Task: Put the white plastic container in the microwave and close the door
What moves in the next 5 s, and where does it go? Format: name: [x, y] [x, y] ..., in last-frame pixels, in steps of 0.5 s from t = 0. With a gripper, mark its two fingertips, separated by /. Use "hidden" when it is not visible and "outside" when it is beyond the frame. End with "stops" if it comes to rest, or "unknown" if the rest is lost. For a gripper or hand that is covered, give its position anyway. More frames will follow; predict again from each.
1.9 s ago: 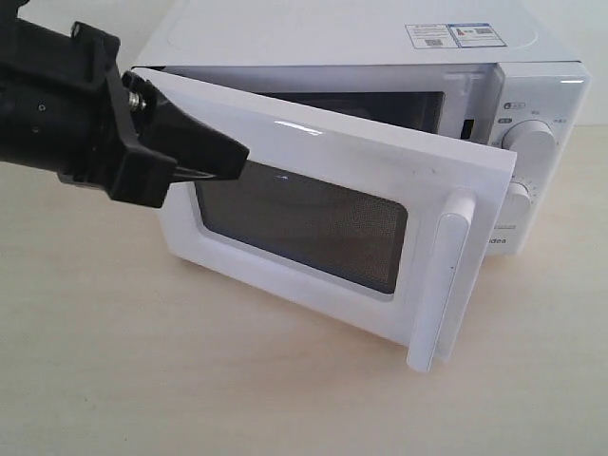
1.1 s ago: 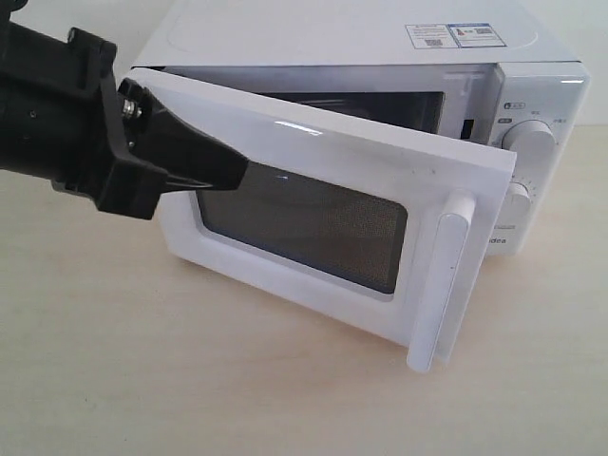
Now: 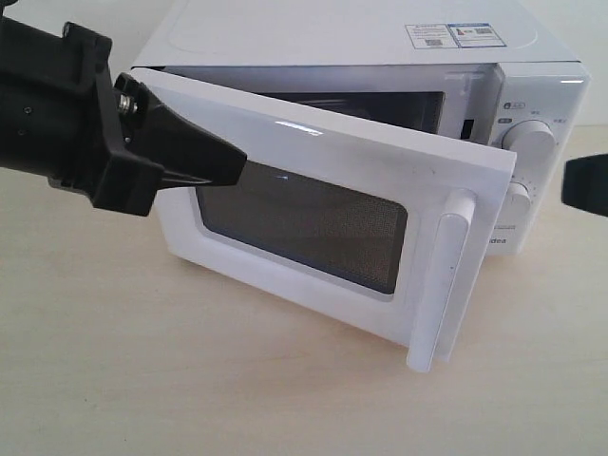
white microwave door: [328, 211] [328, 204] [328, 196] [326, 184] [323, 176] [320, 169] [318, 166] stops
robot's left gripper: [243, 162]/[246, 165] [243, 162]/[246, 165] [243, 167]/[246, 169] [241, 159]/[244, 162] [232, 146]/[235, 149] [232, 146]/[235, 149] [232, 146]/[235, 149] [232, 146]/[235, 149] [232, 146]/[235, 149] [196, 114]/[199, 117] outside
robot's right gripper: [562, 172]/[562, 172] [457, 174]/[457, 174] [475, 136]/[476, 136] [492, 131]/[492, 131] [517, 111]/[518, 111] [498, 119]/[498, 119] [496, 112]/[496, 112] [496, 95]/[497, 95] [486, 112]/[486, 112] [504, 58]/[505, 58] outside

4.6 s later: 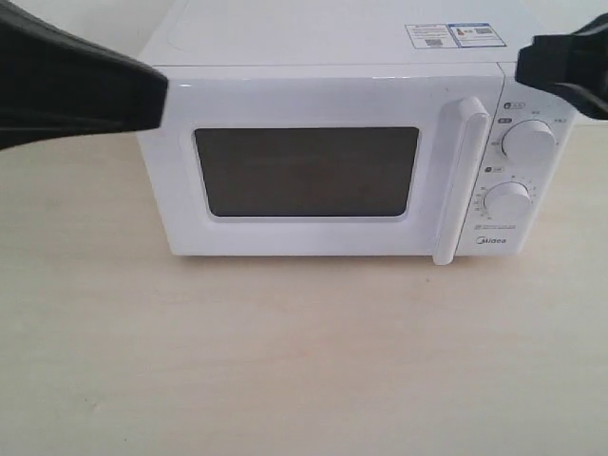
robot's left gripper: [160, 93]/[163, 96] outside outside outside outside outside outside outside outside stops
robot's right gripper: [530, 60]/[531, 60] outside outside stops

